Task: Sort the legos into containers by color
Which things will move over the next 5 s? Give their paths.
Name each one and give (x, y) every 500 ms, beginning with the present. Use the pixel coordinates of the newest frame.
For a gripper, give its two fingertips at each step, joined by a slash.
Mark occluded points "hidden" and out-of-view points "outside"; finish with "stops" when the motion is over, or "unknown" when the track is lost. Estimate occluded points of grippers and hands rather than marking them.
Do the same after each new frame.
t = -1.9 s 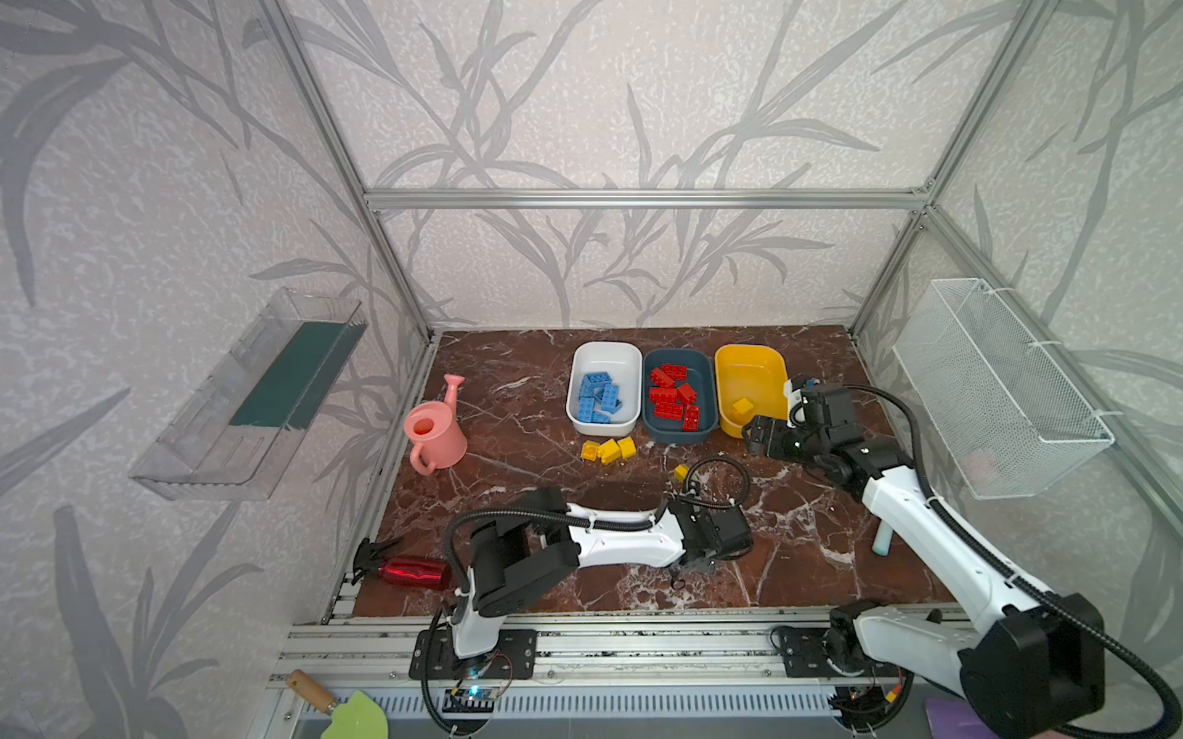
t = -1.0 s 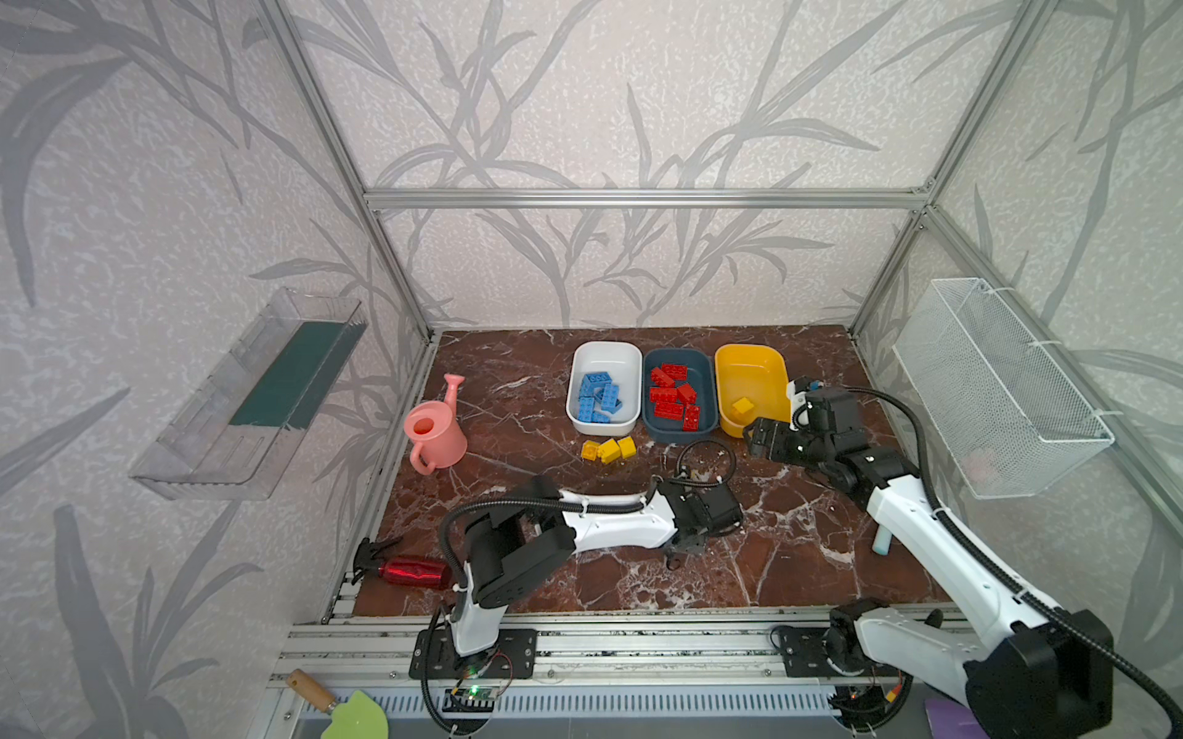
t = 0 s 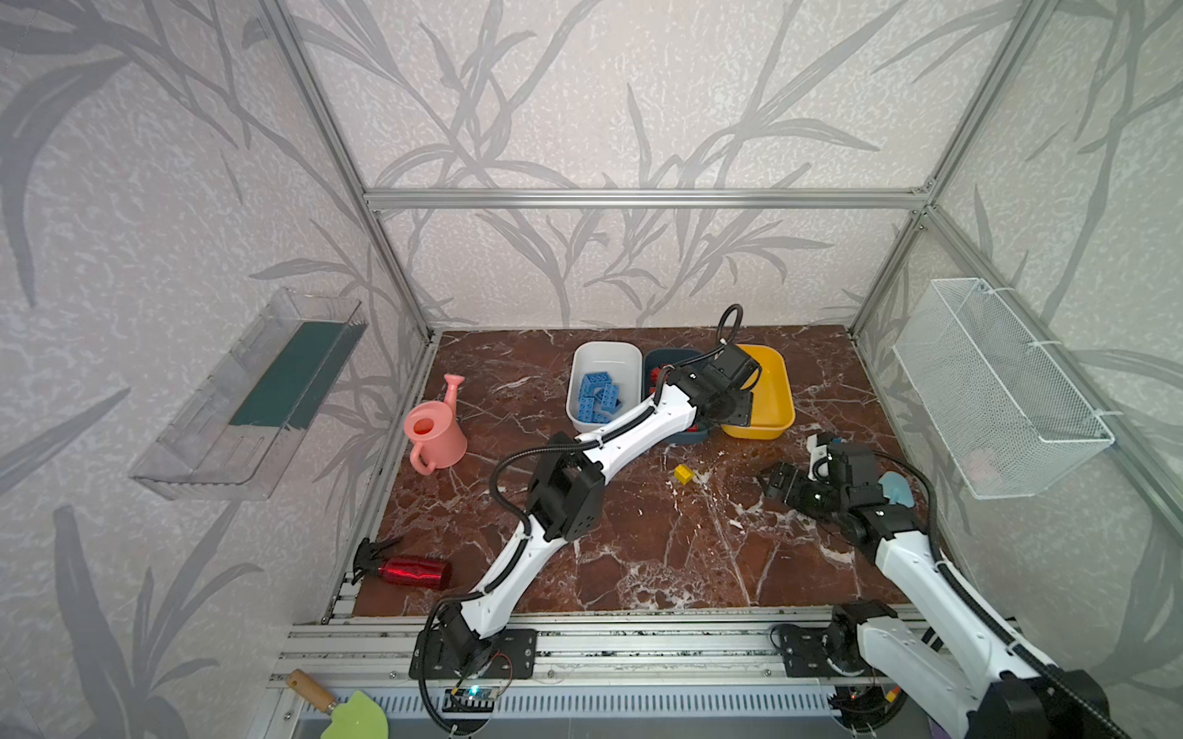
robot's left gripper: (719, 408)/(746, 411) (729, 400)/(754, 401) (731, 392)/(762, 394) (709, 367)/(745, 370) (631, 411)/(669, 413) (577, 476)/(615, 475) (571, 484)/(608, 481) (573, 489)/(609, 487) (577, 493)/(613, 490) (577, 488)/(614, 485) (586, 475)/(612, 472)
robot's right gripper: (759, 475)/(792, 491) (754, 476)/(786, 491) (749, 475)/(781, 489) (714, 473)/(752, 476) (676, 473)/(708, 465) (675, 483)/(695, 476) (682, 478)/(694, 474) (713, 426)/(726, 425) (748, 403)/(760, 404) (735, 394)/(765, 399) (723, 415)/(755, 417)

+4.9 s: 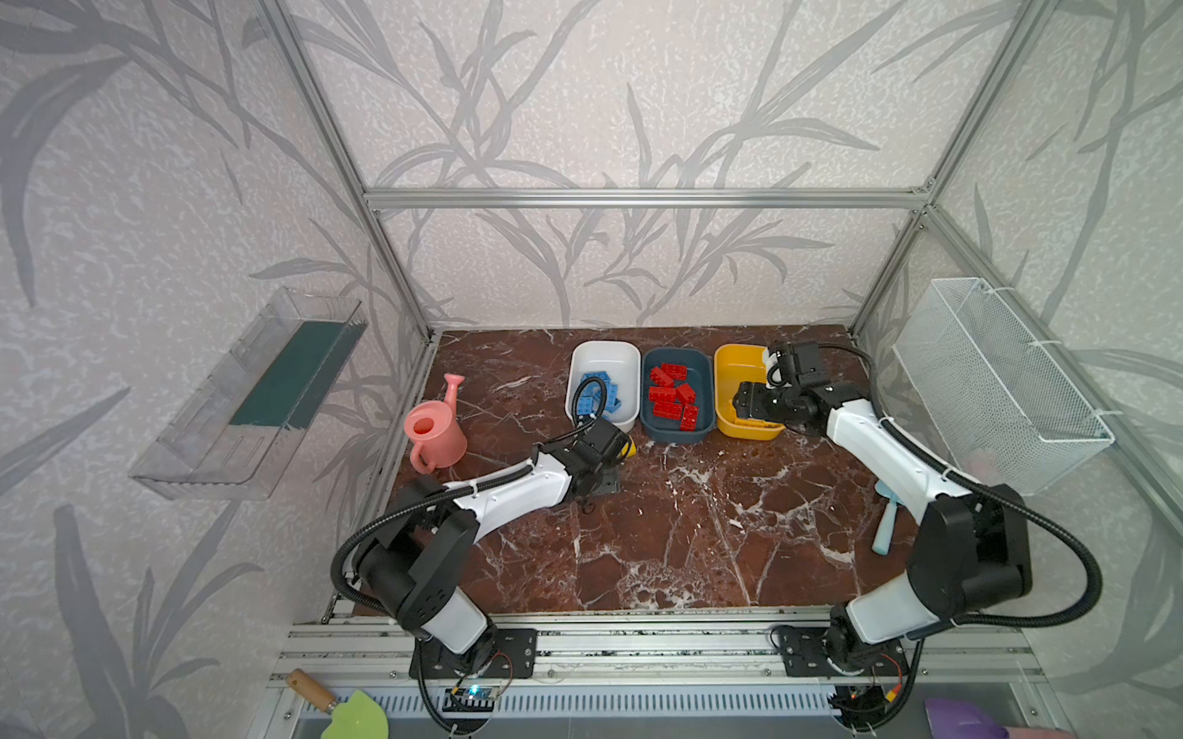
robot's left gripper: (581, 480)/(611, 476) (589, 462)/(621, 458) (593, 455)/(617, 451) (596, 456)/(611, 454) (603, 441)/(617, 439) (650, 398)/(664, 396) (689, 391)/(703, 391) (595, 440)/(624, 438) (584, 460)/(610, 458) (596, 454)/(608, 453) (618, 426)/(631, 426)
robot's right gripper: (733, 402)/(765, 407) (715, 438)/(747, 438) (712, 441)/(744, 441) (711, 442)/(742, 441) (711, 445)/(741, 446) (720, 462)/(750, 462) (729, 469)/(759, 469) (716, 479)/(749, 476) stops

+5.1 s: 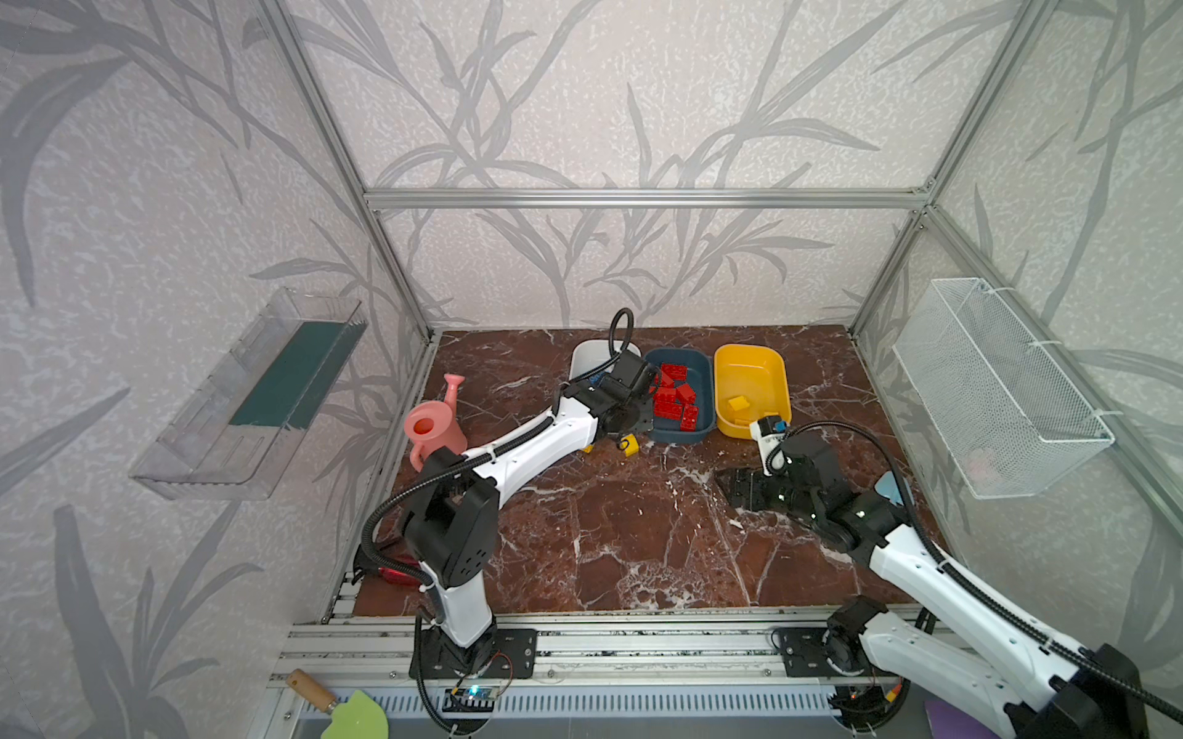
robot's left gripper: (630, 415)/(643, 414) (715, 384)/(727, 384) (737, 395)/(753, 395) (710, 379)/(738, 379) (594, 373)/(628, 367) (533, 453)/(568, 445) (525, 465)/(560, 457) (527, 466)/(561, 458) (535, 475)/(568, 466) (512, 471)/(547, 462) (511, 474)/(546, 465)
robot's right gripper: (715, 477)/(747, 472) (716, 477)/(746, 468) (716, 477)/(745, 467) (697, 486)/(728, 472) (637, 486)/(669, 466) (609, 465)/(638, 448) (613, 457)/(628, 447) (624, 447)/(637, 439) (626, 444)/(657, 428) (608, 461)/(638, 444) (611, 452)/(622, 446)

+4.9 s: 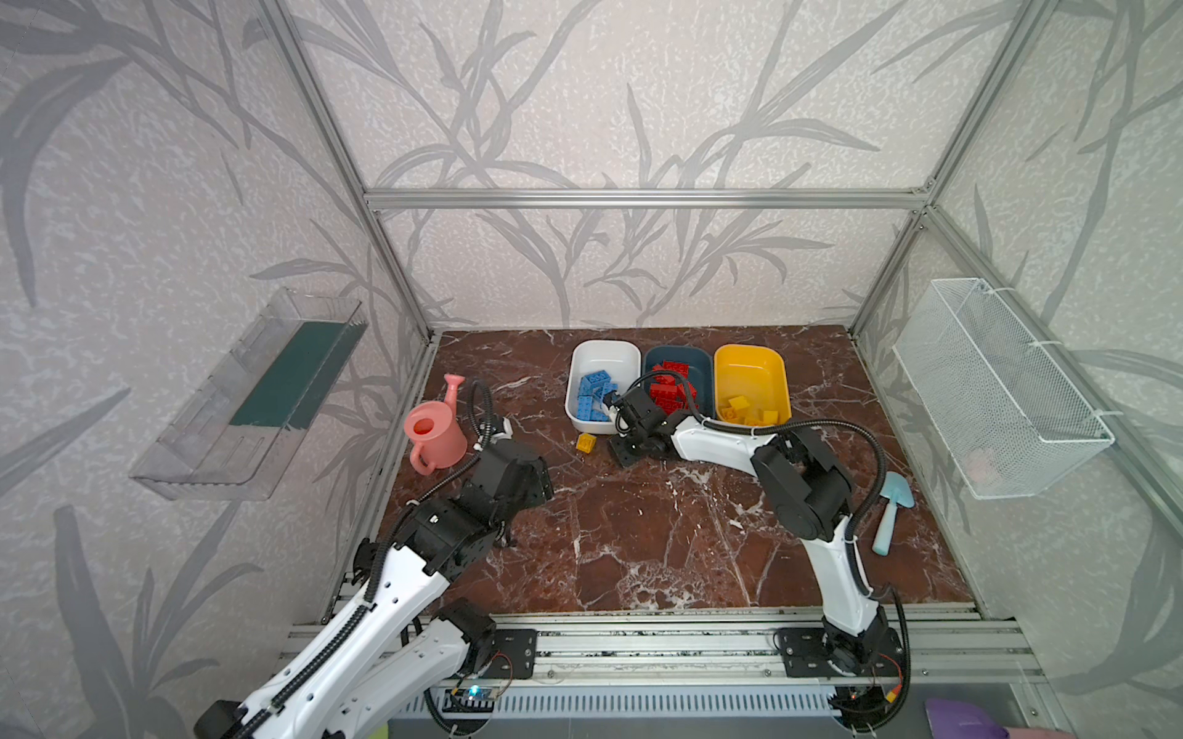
robot's left gripper: (511, 474)/(546, 465) (517, 474)/(551, 465) (528, 478)/(570, 466) (527, 483)/(573, 470) (545, 463)/(584, 461) (559, 450)/(591, 456) (569, 449)/(598, 455) (582, 444)/(597, 448) (583, 440)/(595, 443) (645, 372)/(657, 376) (729, 371)/(740, 375)
robot's right gripper: (608, 453)/(626, 444) (617, 442)/(628, 436) (716, 379)/(729, 379) (737, 397)/(751, 399) (732, 384)/(762, 390) (731, 423)/(759, 424) (729, 428)/(756, 428) (724, 430)/(751, 430) (722, 431)/(749, 430) (739, 441)/(767, 438) (743, 448)/(771, 443)

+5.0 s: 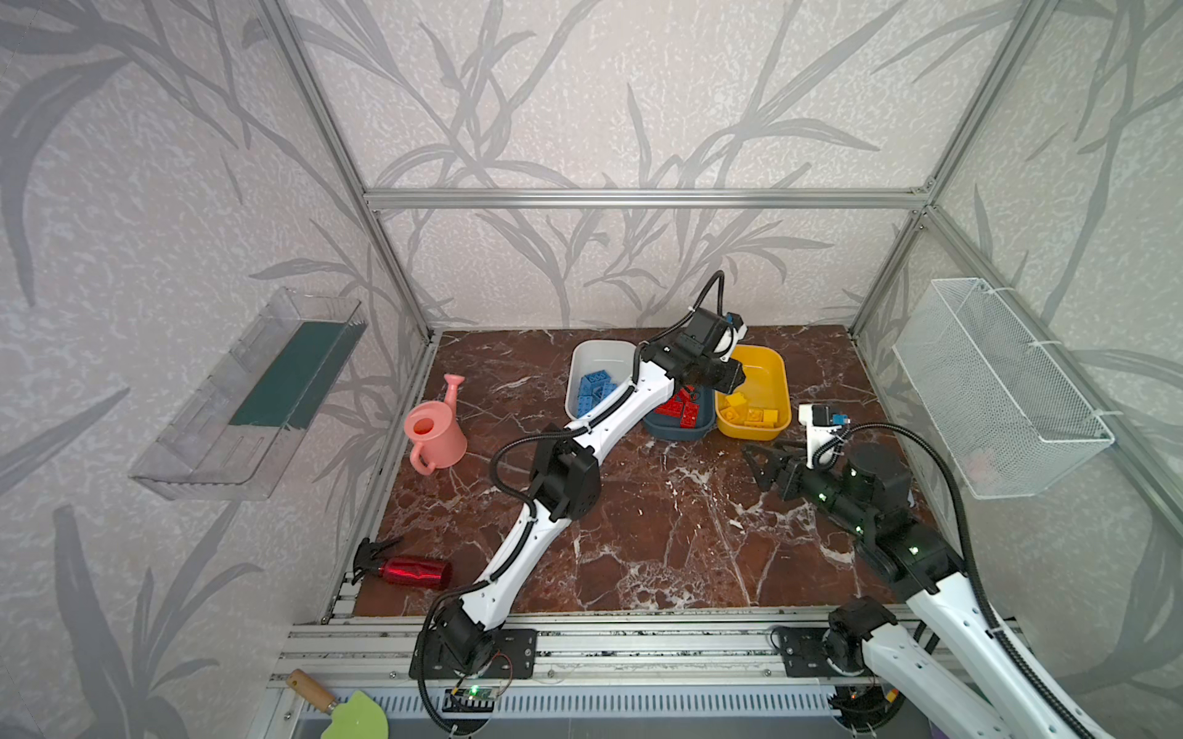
robot's left gripper: (731, 373)/(742, 377) (724, 386)/(743, 391) (698, 377)/(724, 384) (522, 400)/(556, 397) (435, 454)/(482, 440) (461, 444)/(504, 435) (463, 435)/(507, 427) (460, 438)/(504, 428) (461, 423)/(504, 414) (459, 450)/(503, 440) (458, 434)/(502, 424)
robot's right gripper: (742, 448)/(771, 443) (739, 453)/(768, 448) (751, 435)/(792, 431) (762, 426)/(811, 422) (783, 434)/(831, 435) (771, 440)/(815, 440) (758, 430)/(801, 426) stops

